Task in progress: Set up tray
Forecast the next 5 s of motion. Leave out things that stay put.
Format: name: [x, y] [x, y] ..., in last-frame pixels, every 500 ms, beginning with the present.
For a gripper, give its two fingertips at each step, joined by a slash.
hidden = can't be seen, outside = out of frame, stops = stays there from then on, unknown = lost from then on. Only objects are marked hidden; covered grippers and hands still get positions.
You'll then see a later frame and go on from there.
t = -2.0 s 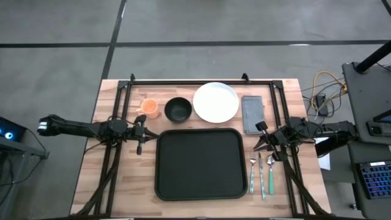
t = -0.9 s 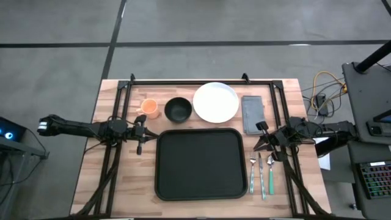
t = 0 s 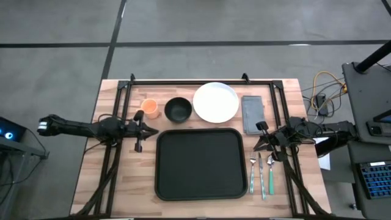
robot's left gripper: [159, 131]/[159, 131] [144, 117]/[144, 117] [133, 97]/[133, 97] [134, 66]/[134, 66] [144, 79]/[144, 79] [148, 89]/[148, 89] [147, 102]/[147, 102] [149, 105]/[152, 110] [151, 104]/[156, 112] [149, 106]/[154, 113] [150, 108]/[154, 114]

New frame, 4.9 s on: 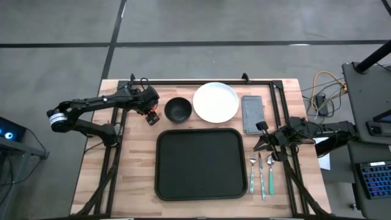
orange mug: [150, 109] [148, 108] [148, 106] hidden hidden hidden hidden [172, 139] stops
robot's left gripper: [150, 108]/[154, 114] [152, 110]/[152, 111] [153, 111]/[153, 111] [160, 111]/[160, 111] [173, 132]/[173, 132] [178, 147]/[178, 147] [178, 147]/[178, 147] [175, 147]/[175, 147] stops

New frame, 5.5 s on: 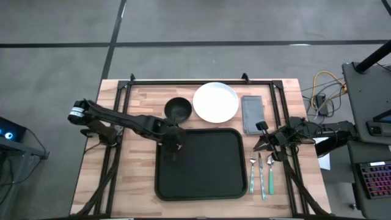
robot's left gripper: [179, 141]/[179, 146] [170, 124]/[171, 128] [159, 117]/[160, 121] [146, 118]/[147, 122] [147, 128]/[146, 133] [154, 134]/[153, 139] [157, 136]/[156, 140] stops
robot's right gripper: [254, 151]/[254, 150] [254, 151]/[254, 150] [254, 151]/[254, 150] [255, 150]/[255, 149] [259, 146]/[259, 145] [265, 143]/[265, 142] [277, 136]/[277, 136] [270, 109]/[270, 108] [258, 96]/[258, 96] [247, 101]/[247, 101] [236, 106]/[236, 104]

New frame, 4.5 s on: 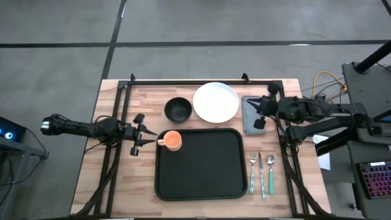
white plate: [216, 103] [216, 103] [216, 103] [216, 103] [216, 103] [216, 103] [216, 103] [216, 102] [219, 101] [224, 97] [228, 96]
robot's right gripper: [247, 101]/[247, 101] [236, 106]/[236, 104] [231, 109]/[231, 106] [228, 115]/[228, 106] [226, 121]/[225, 112] [227, 123]/[226, 115] [226, 122]/[225, 116] [227, 122]/[227, 120] [228, 120]/[228, 120] [230, 113]/[230, 113] [231, 116]/[231, 116]

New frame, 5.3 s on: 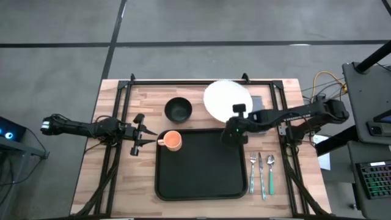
white plate: [228, 101] [221, 117] [215, 133] [208, 152] [202, 169] [195, 169] [193, 172] [192, 171] [191, 170] stops
robot's right gripper: [231, 124]/[231, 124] [230, 139]/[230, 138] [231, 151]/[231, 151] [231, 164]/[231, 164] [226, 174]/[226, 174] [220, 174]/[220, 174] [217, 175]/[217, 175] [216, 174]/[216, 174] [215, 173]/[215, 173] [215, 172]/[215, 172] [216, 172]/[213, 171]

